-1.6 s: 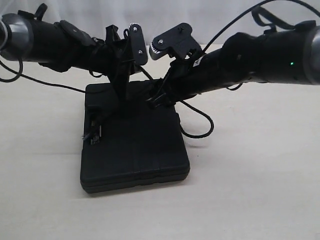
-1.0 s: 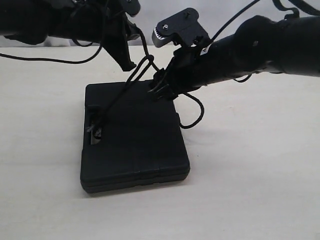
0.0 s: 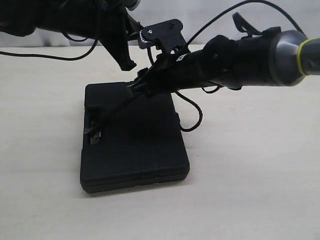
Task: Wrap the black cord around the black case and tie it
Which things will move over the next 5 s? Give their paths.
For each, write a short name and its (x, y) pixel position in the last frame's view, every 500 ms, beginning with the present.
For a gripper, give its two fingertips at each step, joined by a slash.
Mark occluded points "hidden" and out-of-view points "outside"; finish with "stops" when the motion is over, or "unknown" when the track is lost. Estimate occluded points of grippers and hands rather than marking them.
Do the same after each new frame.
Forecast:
black cord: (145, 97) (147, 100) (149, 102) (149, 103) (152, 104) (154, 104) (155, 103) (166, 103) (175, 105) stops
robot's left gripper: (142, 30)/(142, 30) (142, 30)/(142, 30) (143, 32)/(143, 32) (144, 33)/(144, 33) (146, 41)/(150, 55) (165, 90)/(164, 108) (173, 105)/(173, 106) (174, 117)/(174, 118) (176, 107)/(174, 114) (179, 94)/(177, 105) (174, 110)/(174, 112)
robot's right gripper: (135, 85)/(155, 76) (159, 103)/(176, 93) (160, 75)/(178, 63) (155, 83)/(163, 77) (168, 74)/(170, 72) (182, 54)/(184, 53) (187, 45)/(189, 44) (227, 45)/(229, 45) (249, 78)/(251, 77) stops

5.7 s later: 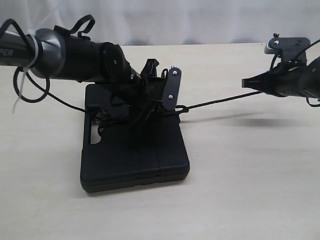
black cord: (179, 106) (177, 108) (173, 108) (166, 107) (164, 106) (164, 105) (165, 104) (173, 103) stops
robot's left gripper: (161, 109)/(160, 112) (162, 102)/(162, 107) (163, 96)/(162, 106) (168, 98)/(166, 108) (162, 89)/(162, 99) (160, 96)/(162, 112) (152, 103)/(152, 103) (146, 109)/(146, 110) (144, 108)/(144, 109) (144, 96)/(144, 112) (135, 40)/(135, 40)
robot's right gripper: (264, 83)/(266, 83) (252, 74)/(275, 72) (205, 111)/(219, 90) (192, 92)/(193, 90) (190, 89)/(191, 87) (190, 89)/(191, 88) (190, 81)/(191, 80) (218, 95)/(219, 94) (233, 106)/(237, 101) (227, 104)/(242, 88) (261, 66)/(263, 65)

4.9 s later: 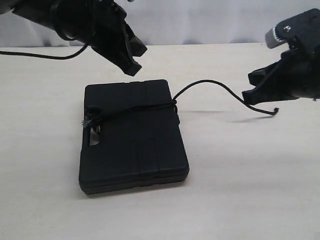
robot's left gripper: (141, 48)/(141, 48) (83, 12)/(83, 12) outside outside outside outside outside outside outside outside outside
robot's right gripper: (250, 75)/(252, 74) (302, 35)/(304, 35) outside outside outside stops

